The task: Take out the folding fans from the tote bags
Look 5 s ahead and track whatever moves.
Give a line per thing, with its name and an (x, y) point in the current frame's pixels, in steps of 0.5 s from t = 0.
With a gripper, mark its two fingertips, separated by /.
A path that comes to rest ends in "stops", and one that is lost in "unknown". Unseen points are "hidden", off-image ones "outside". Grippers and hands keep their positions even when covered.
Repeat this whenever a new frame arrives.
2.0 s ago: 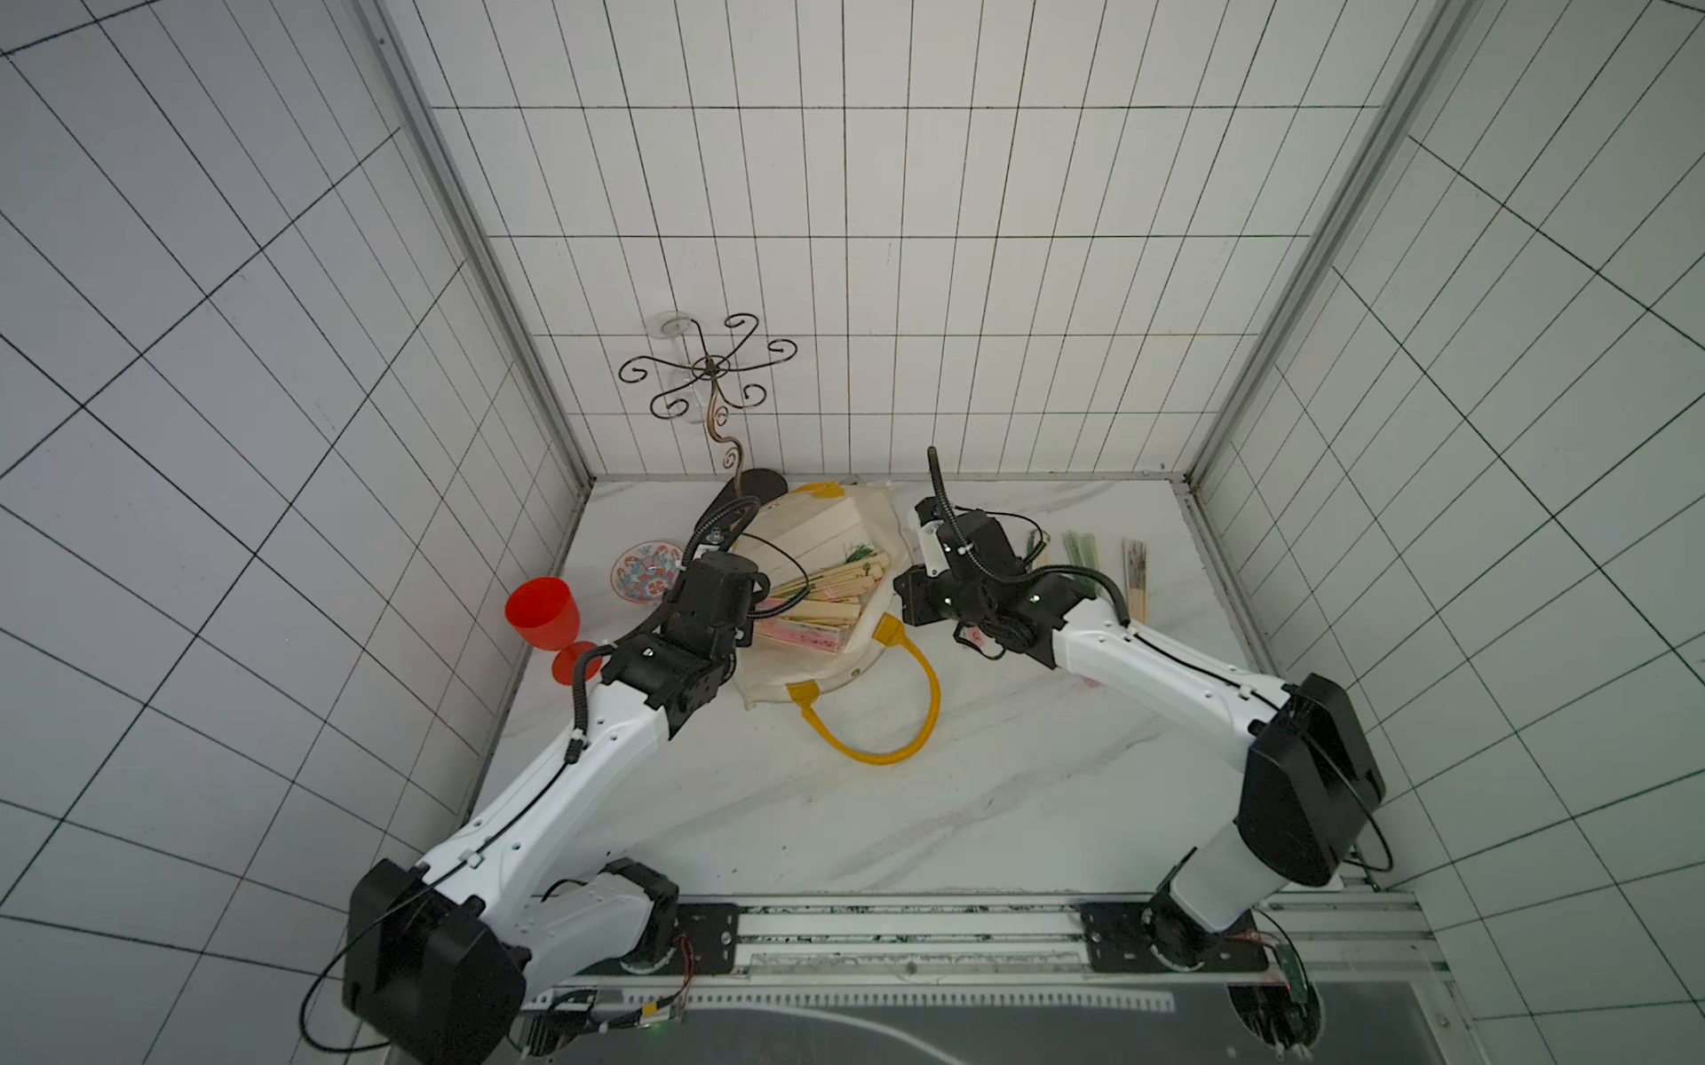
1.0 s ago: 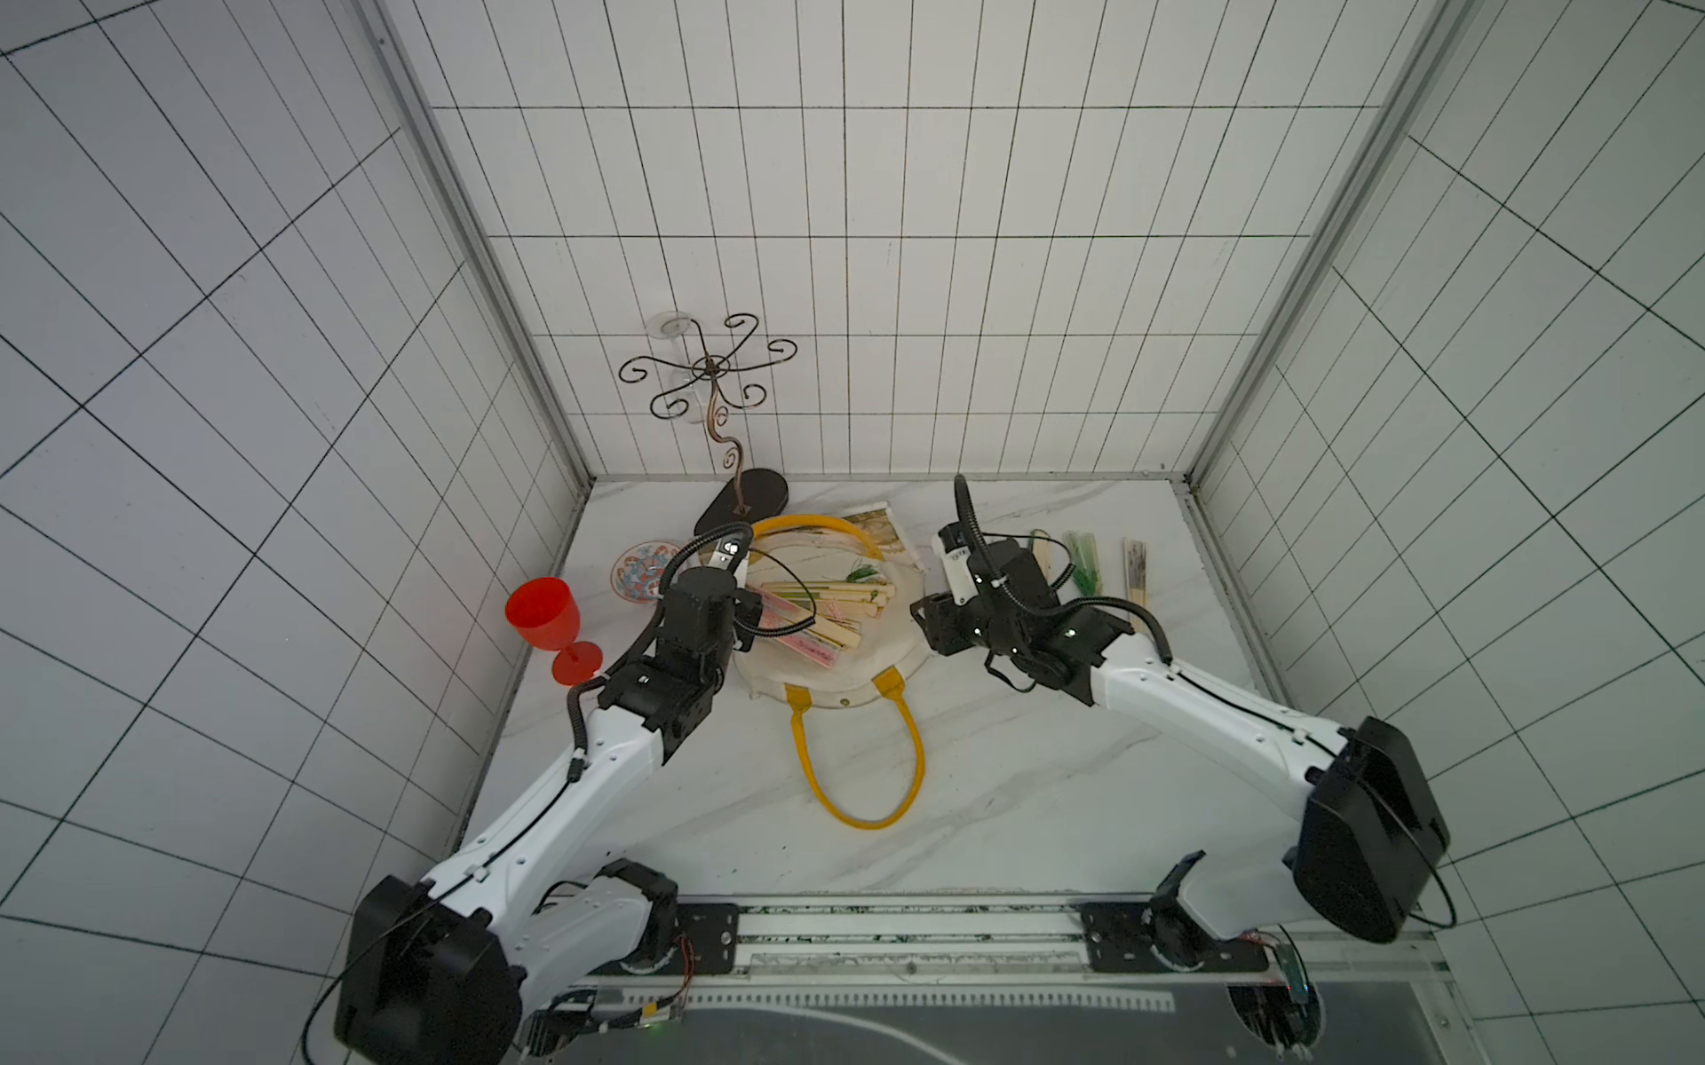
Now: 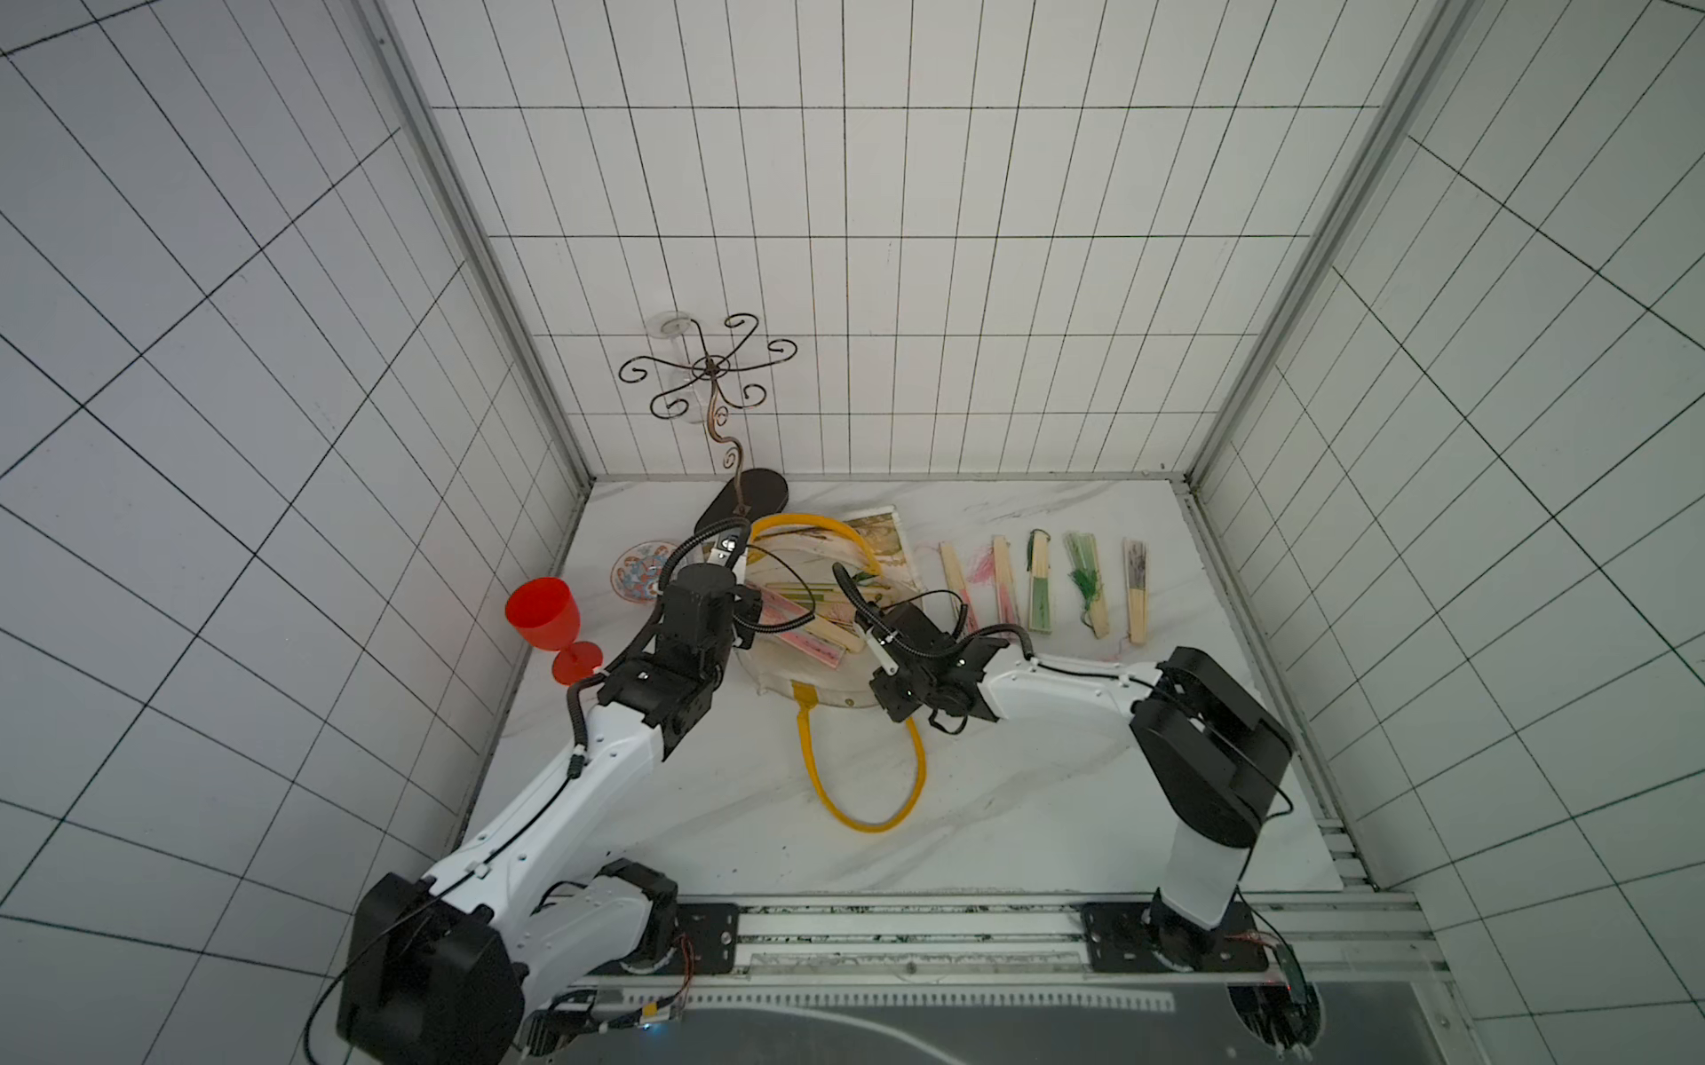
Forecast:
cream tote bag with yellow handles: (831, 618) (828, 618) (828, 618) (821, 618) (815, 618) (801, 613) stops
bamboo folding fan with pink tassel: (823, 634) (821, 628) (818, 626) (812, 620) (812, 619) (835, 629) (895, 625) (965, 620) (975, 627) (948, 631) (932, 629)
pink folding fan: (797, 642) (794, 642) (794, 642) (788, 640) (781, 639) (762, 637) (750, 635) stops
grey and bamboo folding fan: (821, 607) (818, 607) (818, 607) (810, 605) (804, 604) (790, 608) (778, 613) stops
left gripper: (738, 559)/(749, 564) (738, 559)/(749, 564) (738, 559)/(749, 564) (732, 557)/(743, 563) (724, 555)/(734, 560) (704, 554)/(715, 559) (692, 554)/(702, 559) stops
right gripper: (852, 668)/(871, 652) (839, 660)/(858, 644) (836, 650)/(847, 639) (840, 644)/(849, 635) (850, 656)/(858, 648) (879, 681)/(887, 673) (933, 688)/(943, 682) (988, 680)/(998, 675) (984, 685)/(995, 679) (952, 682)/(964, 676) (933, 675)/(951, 668)

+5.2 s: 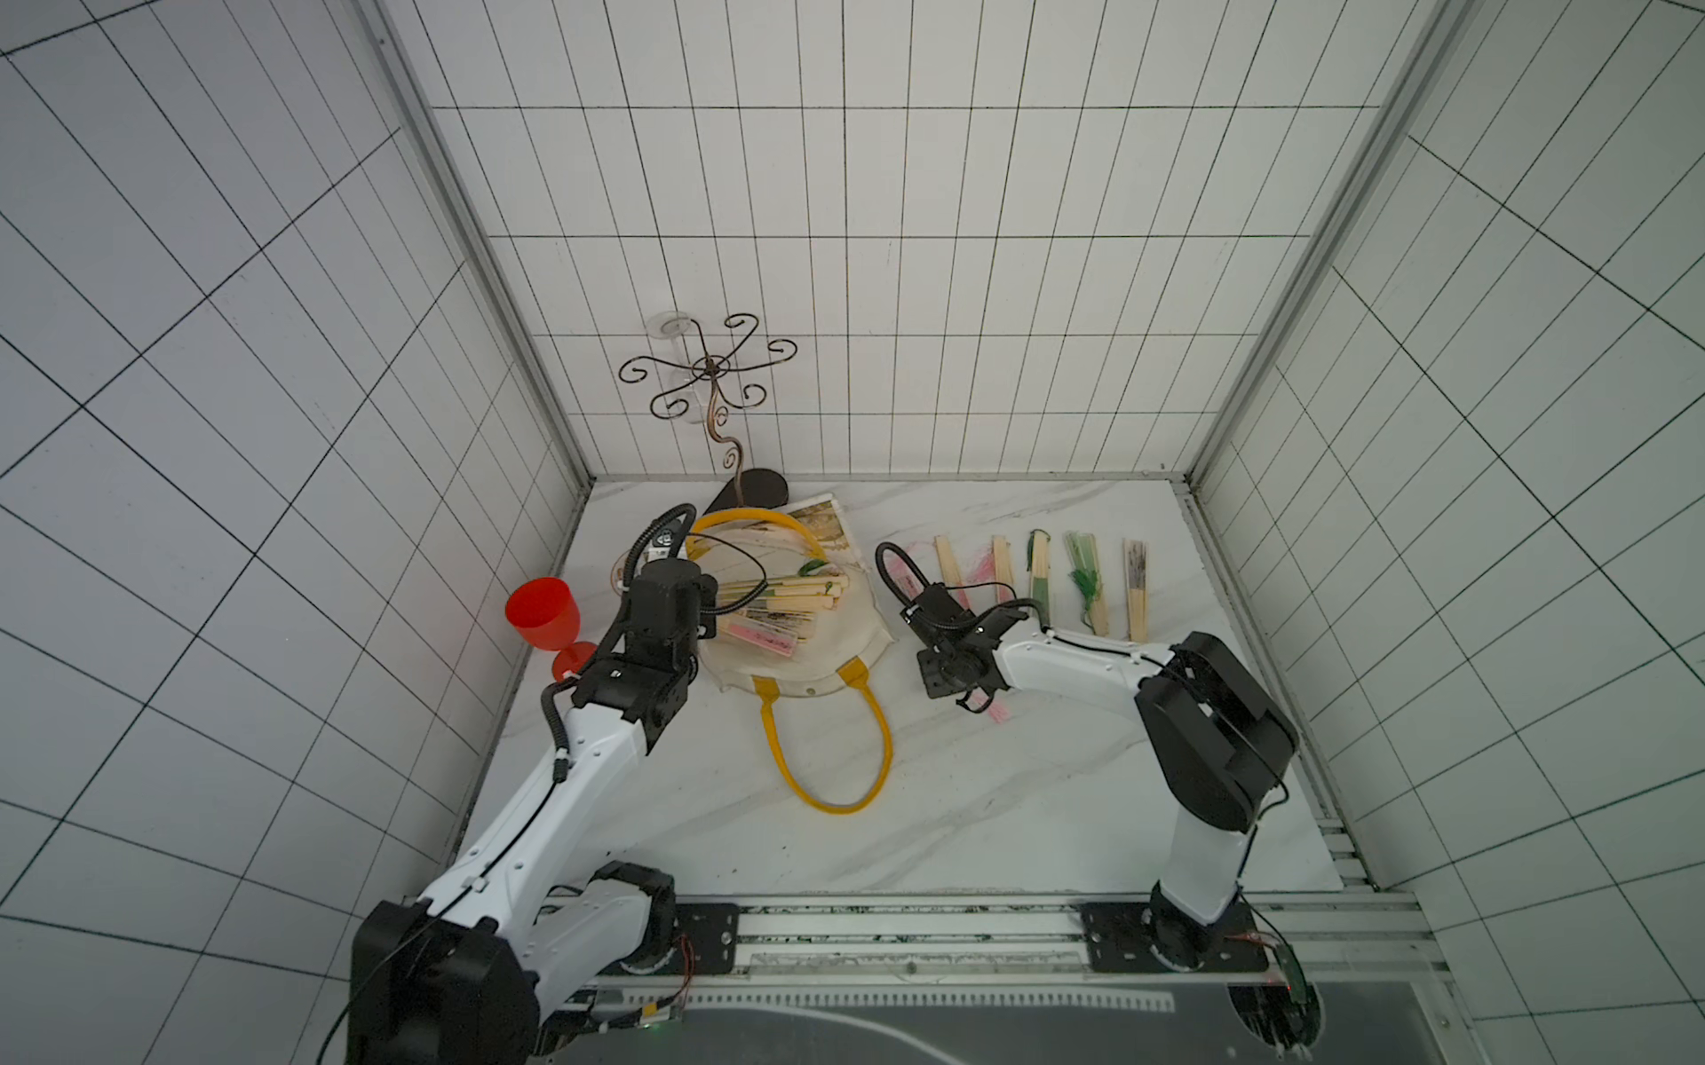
pink folding fan: (749, 634) (749, 634) (749, 634) (749, 634) (749, 634) (749, 634) (751, 634) (759, 626) (773, 631) (787, 643) (791, 650)
right gripper: (930, 674)/(951, 666) (909, 657)/(928, 645) (831, 677)/(847, 661) (792, 675)/(808, 659) (779, 662)/(794, 646) (771, 661)/(785, 645) (772, 658)/(781, 646) (780, 656)/(788, 645) (805, 672)/(813, 662) (825, 689)/(834, 681) (823, 700)/(834, 690)

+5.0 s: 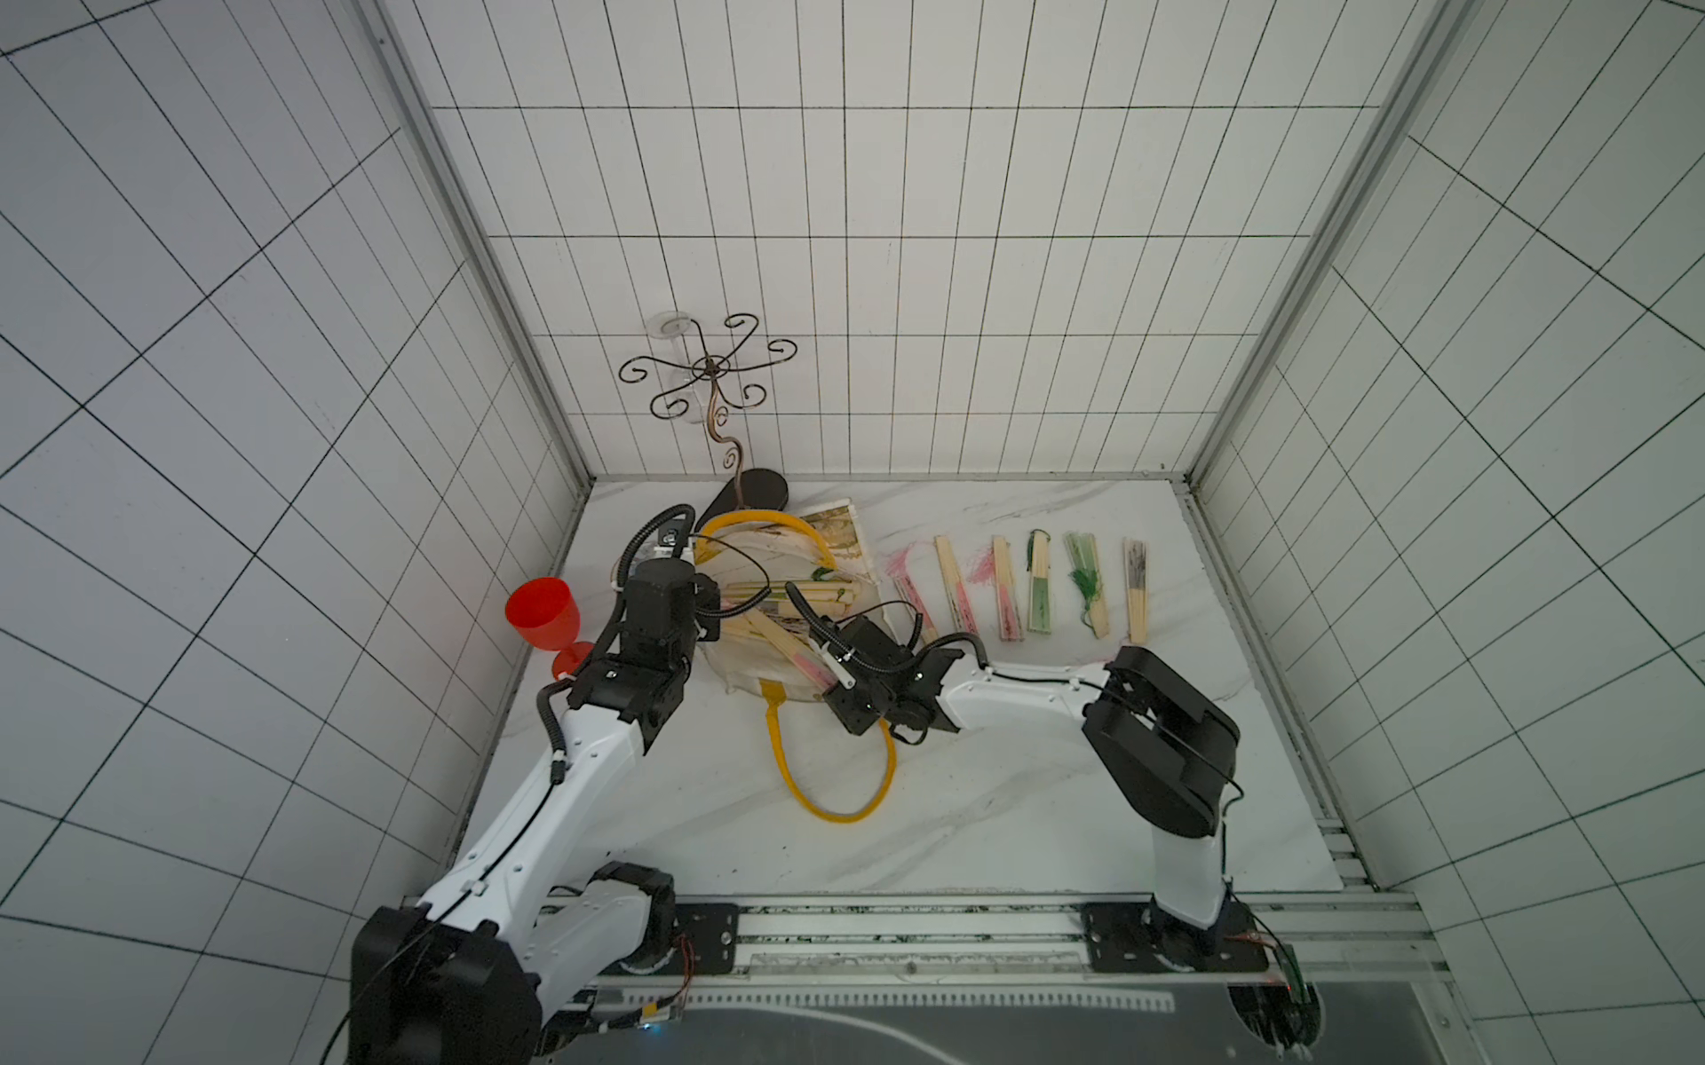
pink folding fan: (791, 650) (783, 642) (779, 642) (775, 642) (773, 642) (770, 642) (777, 640) (784, 636) (795, 610) (858, 624) (960, 660)
right gripper: (823, 700)/(834, 690) (807, 676)/(821, 666) (803, 684)/(813, 669) (794, 687)/(802, 674) (791, 679)/(799, 666) (778, 676)/(789, 666) (785, 682)/(793, 672) (790, 682)/(797, 673) (801, 659)/(808, 651) (865, 678)/(870, 670) (960, 709)/(965, 701)

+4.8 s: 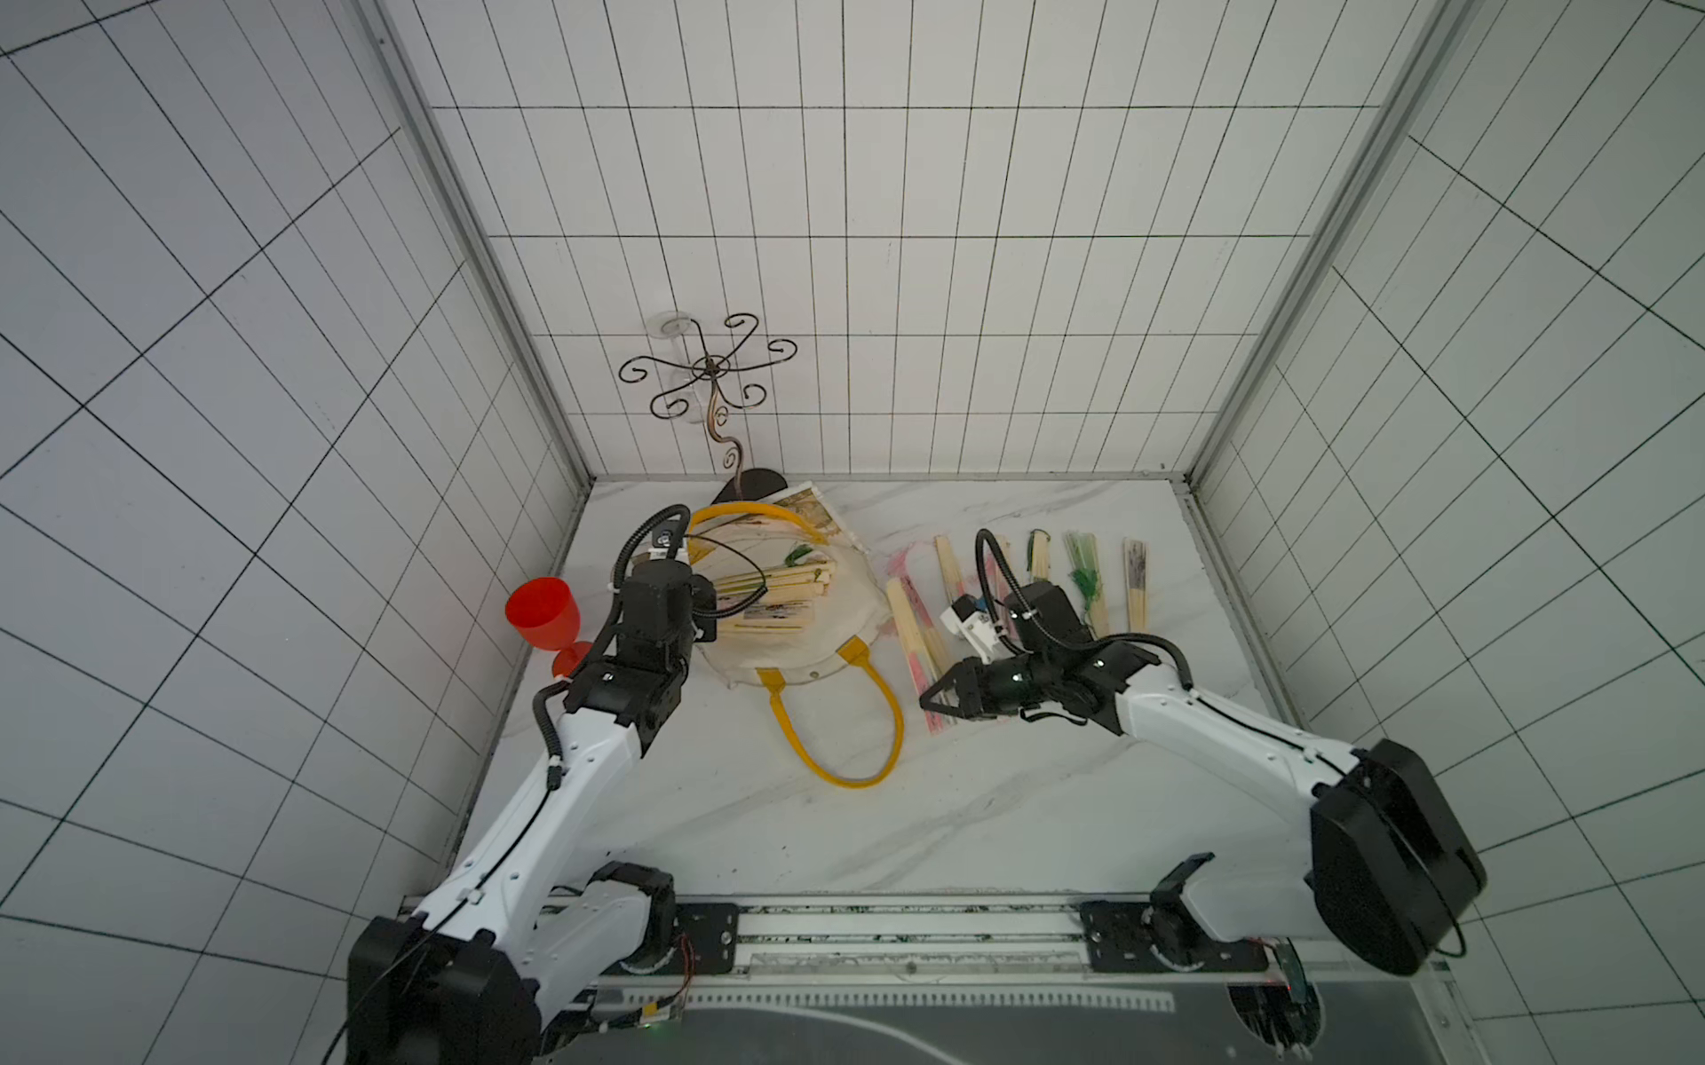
pink folding fan: (914, 652) (1030, 671) (1071, 693) (1064, 708) stops
right gripper: (919, 706)/(924, 698) (1020, 713)/(1025, 705) (1057, 729)/(1062, 721) (1053, 741)/(1064, 745) (1063, 727)/(1078, 743) (998, 706)/(1013, 711) (877, 690)/(890, 671) (850, 671)/(864, 655) (823, 653)/(839, 638) (808, 638)/(824, 625) (809, 629)/(825, 615)

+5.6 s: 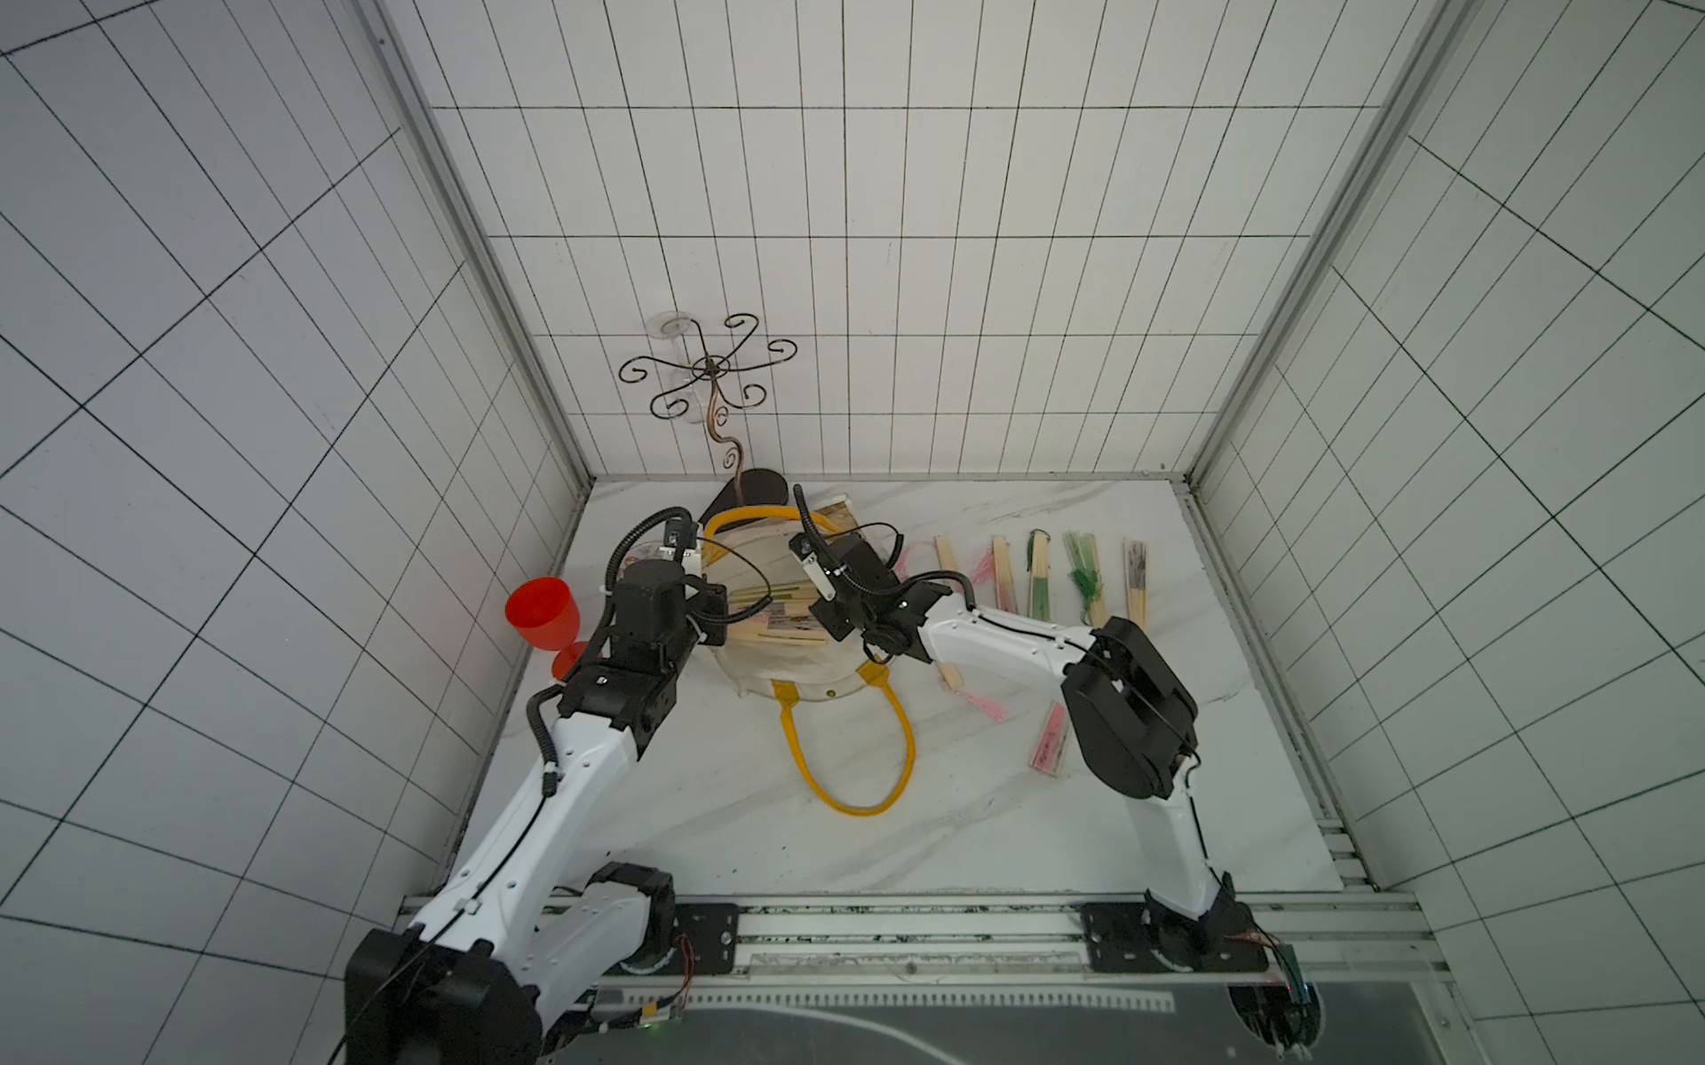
grey and bamboo folding fan: (783, 623) (783, 624) (783, 626) (786, 626) (789, 626) (791, 626) (785, 626) (777, 628) (778, 644) (855, 679) (954, 591)
left gripper: (693, 556)/(703, 562) (693, 556)/(703, 562) (693, 556)/(703, 562) (696, 556)/(707, 562) (701, 556)/(712, 562) (703, 556)/(714, 562) (702, 554)/(713, 559) (688, 549)/(698, 555) (658, 548)/(669, 554) stops
right gripper: (810, 618)/(826, 604) (811, 638)/(827, 624) (813, 658)/(828, 644) (814, 659)/(830, 646) (810, 655)/(825, 641) (804, 649)/(817, 636) (799, 648)/(807, 637) (799, 665)/(807, 654) (834, 703)/(842, 692) (908, 751)/(919, 743) (972, 671)/(983, 663)

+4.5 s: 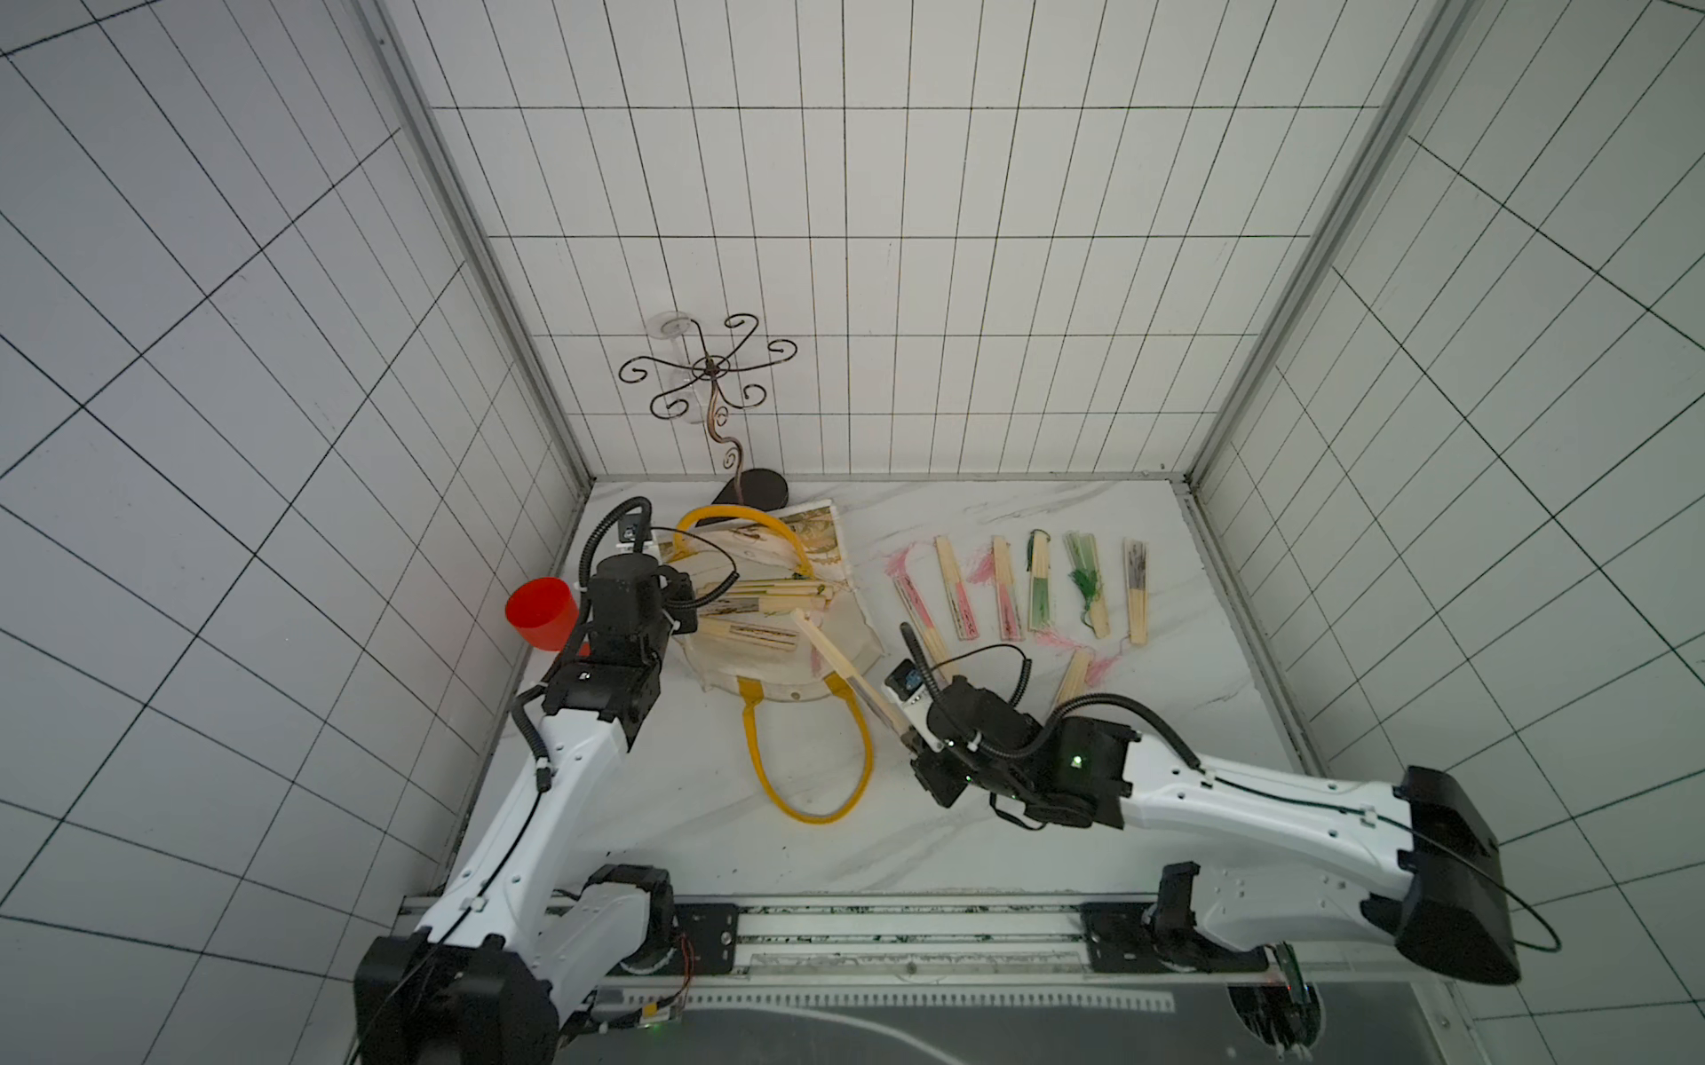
grey and bamboo folding fan: (855, 679) (954, 591) (900, 631) (887, 614) stops
right gripper: (908, 751)/(919, 743) (972, 671)/(983, 663) (922, 692)/(930, 682) (906, 669)/(913, 661) (904, 648)/(914, 648) (886, 636)/(901, 636) (835, 692)/(851, 676) (808, 719)/(824, 703) (785, 698)/(801, 682) (772, 682)/(788, 666) (767, 668)/(783, 652)

